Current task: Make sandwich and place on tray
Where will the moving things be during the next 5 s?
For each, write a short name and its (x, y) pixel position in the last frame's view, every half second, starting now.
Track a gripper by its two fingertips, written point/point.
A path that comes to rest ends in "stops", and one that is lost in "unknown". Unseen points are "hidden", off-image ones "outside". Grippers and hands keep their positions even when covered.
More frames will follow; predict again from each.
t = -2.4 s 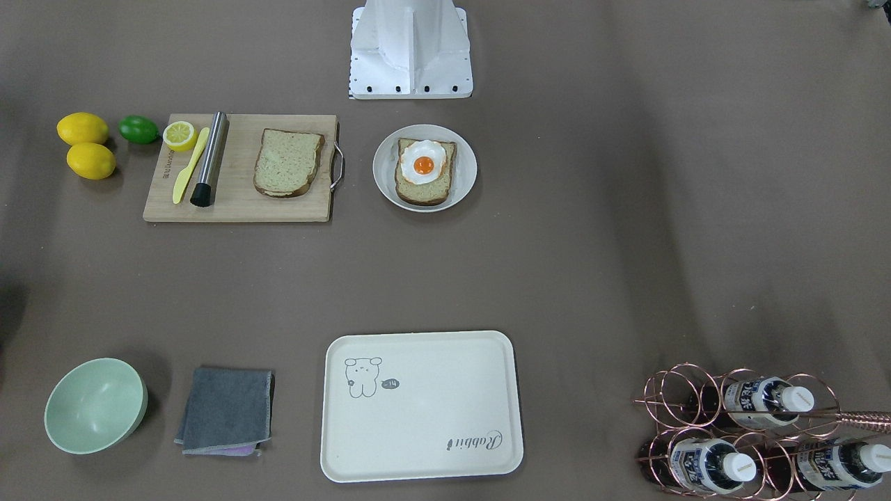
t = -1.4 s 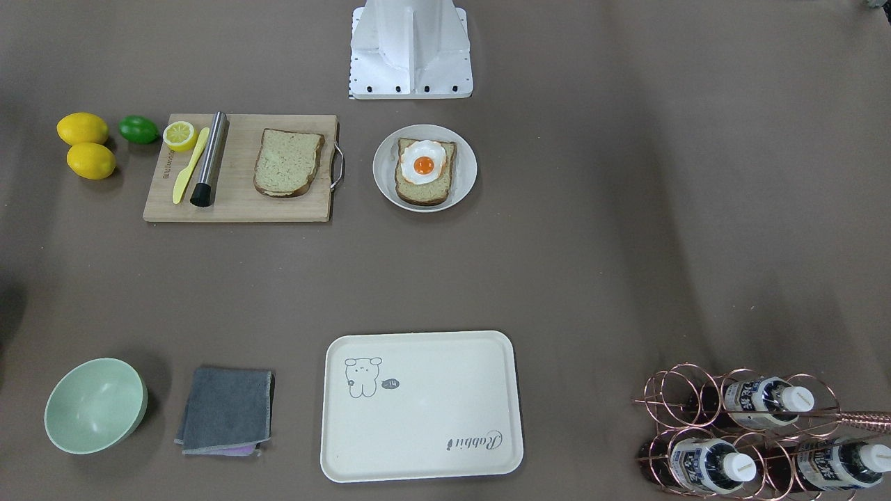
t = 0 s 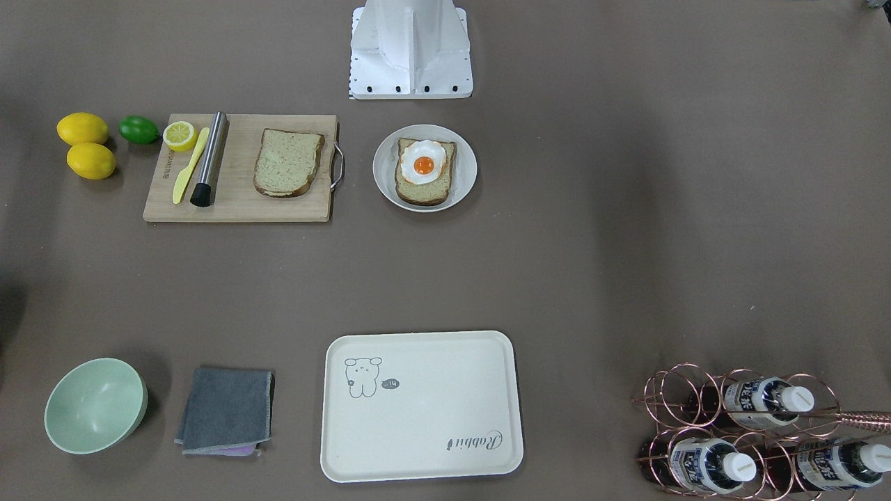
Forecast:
robot's left gripper: outside outside (884, 226)/(827, 201) (719, 217)/(671, 195) (575, 194)/(532, 178) (509, 175)/(467, 159) stops
robot's right gripper: outside outside outside (59, 206)/outside (100, 194)/(45, 198) (164, 176)/(114, 176) (244, 164)/(199, 162) (268, 163)/(231, 160) (279, 168)/(246, 167) (277, 172)/(255, 172) (267, 173)/(264, 173)

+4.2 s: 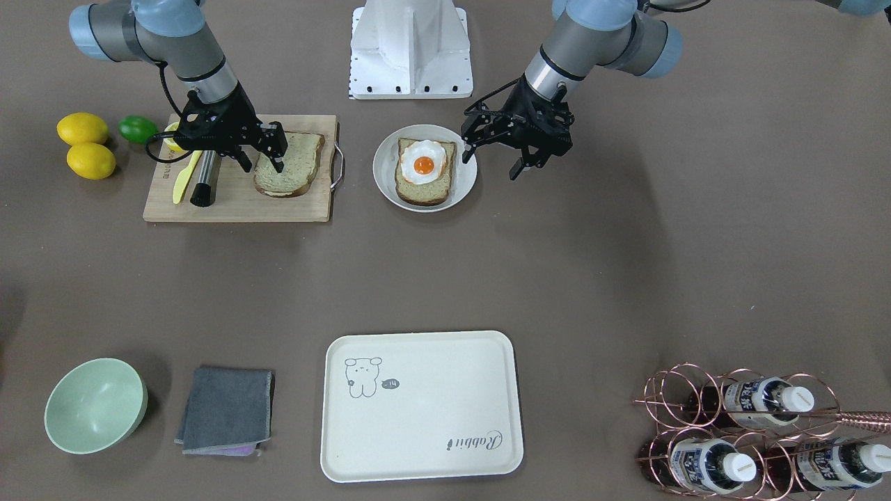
plain bread slice: (288, 163) (290, 165) (292, 167) (304, 166) (339, 156) (393, 151) (419, 148) (425, 151) (424, 156) stops
robot's left gripper: (509, 177)/(466, 161) (509, 176)/(466, 160) (508, 174)/(465, 158) (506, 168)/(463, 150) (528, 171)/(484, 153) (543, 175)/(499, 158) stops
robot's right gripper: (280, 170)/(250, 170) (272, 173)/(259, 173) (267, 174)/(264, 174) (269, 171)/(266, 172) (307, 162)/(305, 162) (372, 154)/(370, 154) (400, 150)/(398, 151) (406, 152)/(404, 152) (402, 164)/(401, 164) (401, 169)/(392, 172) (393, 158)/(354, 167)

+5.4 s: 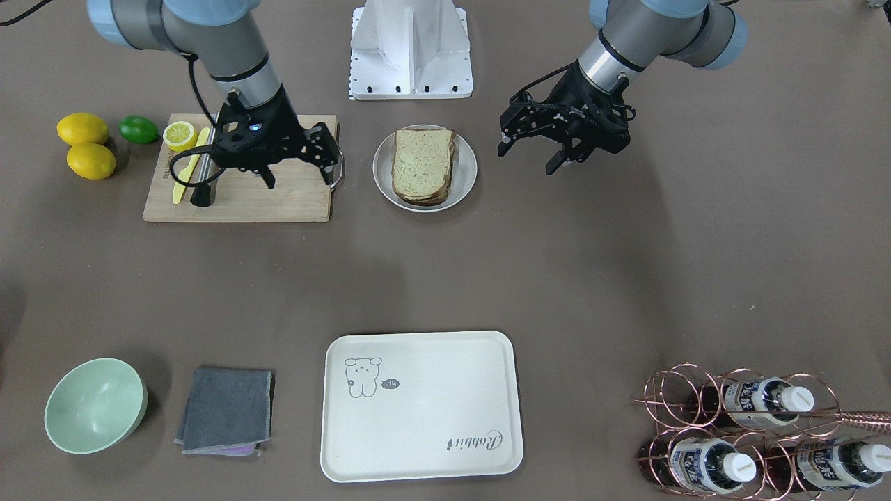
robot's left gripper: (546, 171)/(502, 154) (543, 169)/(499, 151) (535, 165)/(493, 149) (547, 168)/(505, 155) (523, 162)/(484, 149) (505, 161)/(474, 150) (495, 167)/(471, 158) (485, 169)/(464, 162) (483, 173)/(463, 167) (474, 173)/(468, 171) (472, 174)/(471, 173)
robot's right gripper: (325, 183)/(273, 187) (176, 217)/(111, 225) outside outside outside stops

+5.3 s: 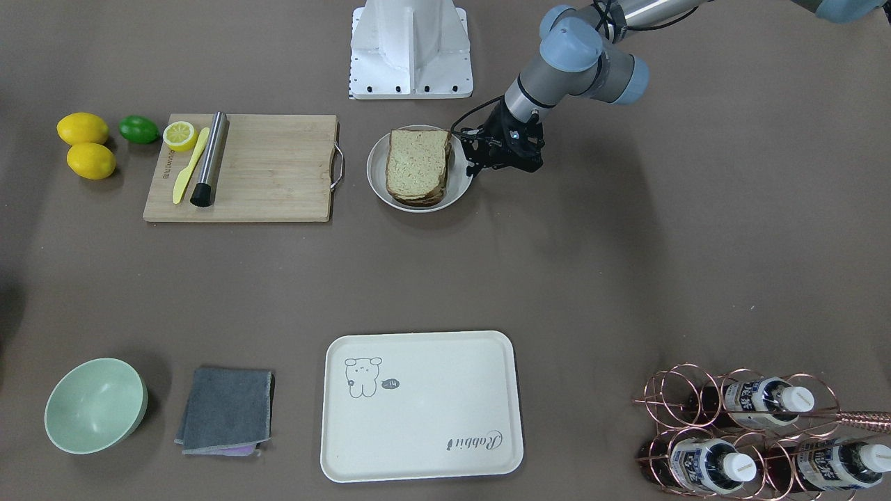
plain bread slice: (416, 163) (426, 188) (432, 221) (429, 288) (426, 355) (421, 393) (415, 399) (408, 405) stops
round white plate: (419, 168) (428, 192) (435, 224) (433, 290) (430, 356) (425, 392) (418, 396) (411, 400) stops
bread slice with fried egg: (419, 171) (428, 196) (435, 228) (433, 293) (430, 358) (425, 393) (418, 397) (411, 401) stops
robot's left gripper: (470, 174)/(469, 173) (479, 184)/(478, 184) (493, 229)/(492, 229) (496, 302)/(495, 302) (499, 355)/(497, 355) (489, 389)/(487, 389) (472, 390)/(468, 389) (496, 390)/(453, 388) (535, 358)/(487, 352) (615, 296)/(570, 288) (772, 263)/(724, 248)

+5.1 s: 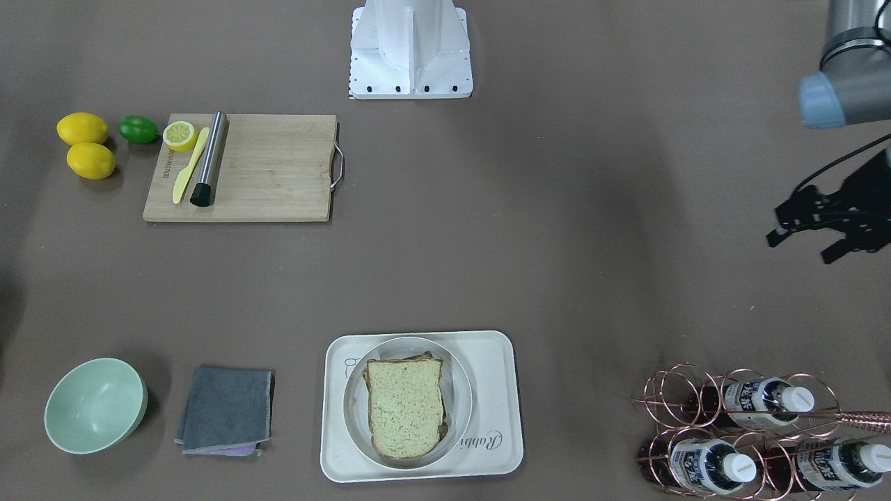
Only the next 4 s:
robot's left gripper: (818, 259)/(768, 243) outside outside outside stops

